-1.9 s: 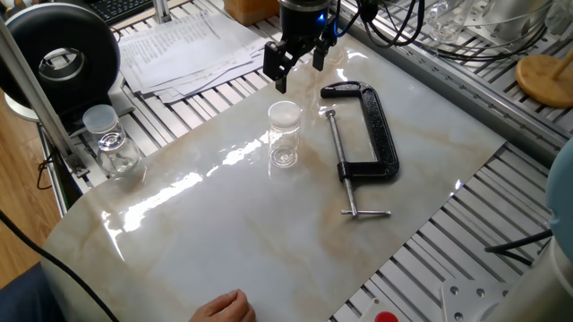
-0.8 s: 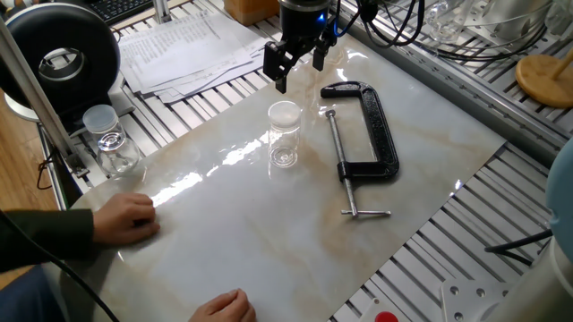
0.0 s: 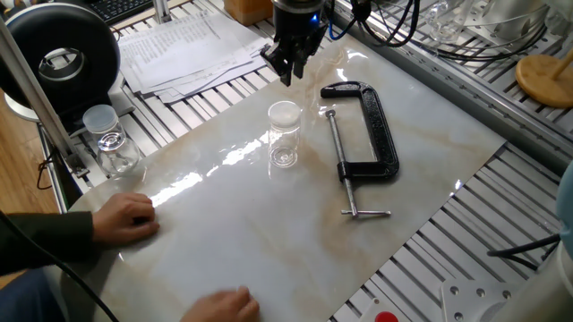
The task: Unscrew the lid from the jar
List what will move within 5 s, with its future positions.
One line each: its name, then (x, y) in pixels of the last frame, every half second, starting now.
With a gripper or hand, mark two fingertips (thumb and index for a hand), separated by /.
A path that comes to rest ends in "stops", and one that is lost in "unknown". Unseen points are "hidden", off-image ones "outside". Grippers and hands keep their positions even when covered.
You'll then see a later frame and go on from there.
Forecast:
clear plastic jar: (285, 140) (285, 140) (286, 139) (307, 177) (330, 173) (342, 170) (338, 165) (330, 161) stops
translucent white jar lid: (285, 114) (285, 114) (287, 113) (311, 152) (334, 149) (346, 147) (342, 140) (333, 135) stops
hand on the left: (158, 226)/(153, 216) (191, 205)/(184, 182) (295, 154)/(293, 135) (268, 185)/(273, 182) (272, 196)/(281, 191) (275, 199)/(284, 194) (275, 197)/(284, 193) (267, 195)/(282, 202) (262, 199)/(279, 215) (275, 202)/(286, 196) (272, 211)/(278, 204)
hand on the right: (235, 292)/(245, 289) (270, 205)/(280, 206) (277, 187)/(302, 186) (285, 180)/(326, 182) (311, 179)/(352, 182) (321, 177)/(364, 182) (313, 175)/(355, 182) (261, 182)/(303, 181) (225, 187)/(261, 193) (231, 187)/(270, 184) (289, 182)/(333, 187)
gripper: (290, 79)/(290, 79) (284, 87)/(284, 87) (287, 92)/(287, 92) (290, 91)/(290, 91) (291, 91)/(291, 91) (293, 91)/(294, 90) (296, 88)/(297, 88) (292, 88)/(292, 87) (292, 100)/(304, 88) (313, 117)/(326, 99) (320, 134)/(334, 112)

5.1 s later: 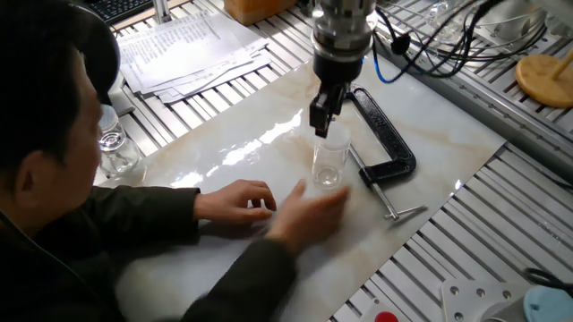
clear plastic jar: (330, 161) (314, 152) (314, 152) (314, 151) (314, 151) (314, 151) (315, 152) (314, 152) (315, 151) (312, 152) (307, 151)
translucent white jar lid: (333, 136) (316, 128) (316, 127) (315, 127) (315, 127) (316, 127) (317, 128) (315, 128) (316, 126) (311, 127) (307, 127)
hand on the right: (303, 181)/(347, 189) (298, 166)/(333, 160) (295, 166)/(338, 164) (291, 154)/(338, 153) (294, 153)/(335, 150) (295, 153)/(334, 149) (296, 153)/(335, 150) (295, 155)/(334, 151) (296, 152)/(335, 148) (293, 153)/(331, 147) (289, 152)/(326, 147)
gripper: (320, 134)/(334, 112) (323, 140)/(336, 115) (319, 141)/(332, 115) (310, 139)/(324, 113) (306, 138)/(319, 113) (306, 137)/(320, 113) (314, 129)/(315, 128) (311, 132)/(311, 131) (315, 128)/(315, 128) (309, 124)/(309, 123) (298, 124)/(298, 123)

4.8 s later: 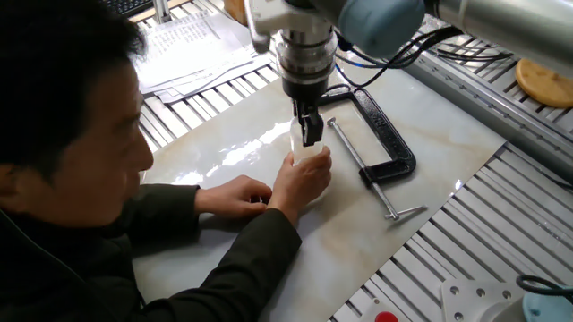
gripper: (301, 124)/(301, 123) (296, 123)/(296, 123) (291, 121)/(291, 120) (299, 137)/(276, 117) (311, 141)/(278, 113) (309, 149)/(282, 117) (301, 150)/(296, 115) (300, 142)/(316, 114) (287, 138)/(315, 119) (288, 138)/(315, 121) (295, 139)/(319, 120)

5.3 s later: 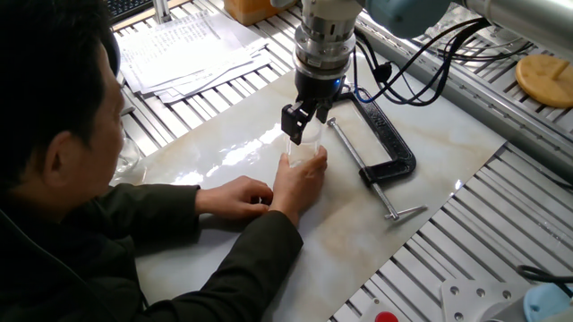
gripper: (295, 140)/(318, 121) (293, 139)/(316, 121) (299, 135)/(308, 128) (305, 131)/(305, 131) (305, 130)/(305, 130) (305, 130)/(305, 129) (307, 125)/(307, 124) (305, 123)/(305, 122) (300, 124)/(300, 124) (304, 123)/(302, 121) (322, 126)/(291, 105)

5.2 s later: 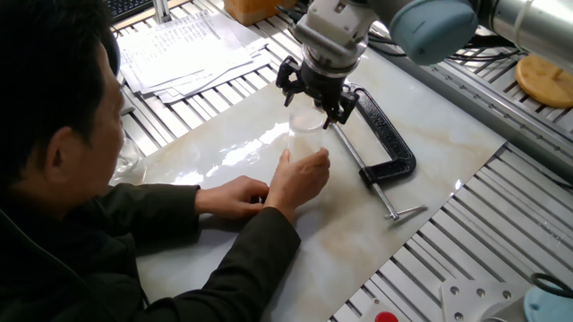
gripper: (324, 125)/(290, 104) (322, 133)/(292, 108) (316, 134)/(303, 103) (307, 135)/(316, 106) (293, 136)/(311, 112) (292, 135)/(310, 112) (291, 132)/(308, 110) (291, 132)/(306, 111) (292, 132)/(305, 114) (296, 127)/(299, 123) (298, 125)/(299, 124)

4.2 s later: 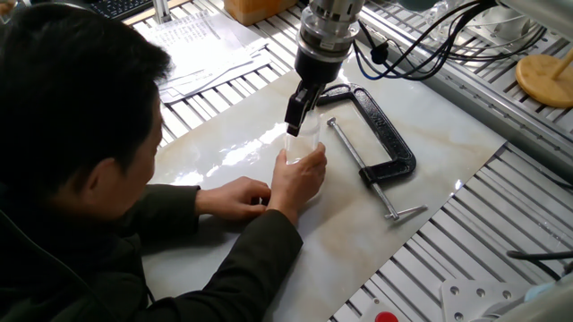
translucent white jar lid: (304, 121) (303, 121) (303, 122) (303, 123) (305, 124) (308, 124) (310, 120) (301, 115) (305, 115) (324, 108) (329, 89)
gripper: (292, 131)/(303, 116) (297, 125)/(298, 124) (299, 124)/(299, 124) (299, 124)/(299, 124) (303, 126)/(303, 125) (307, 126)/(307, 126) (306, 120)/(305, 119) (301, 119)/(300, 118) (305, 119)/(305, 118) (325, 117)/(324, 117) (332, 95)/(328, 88)

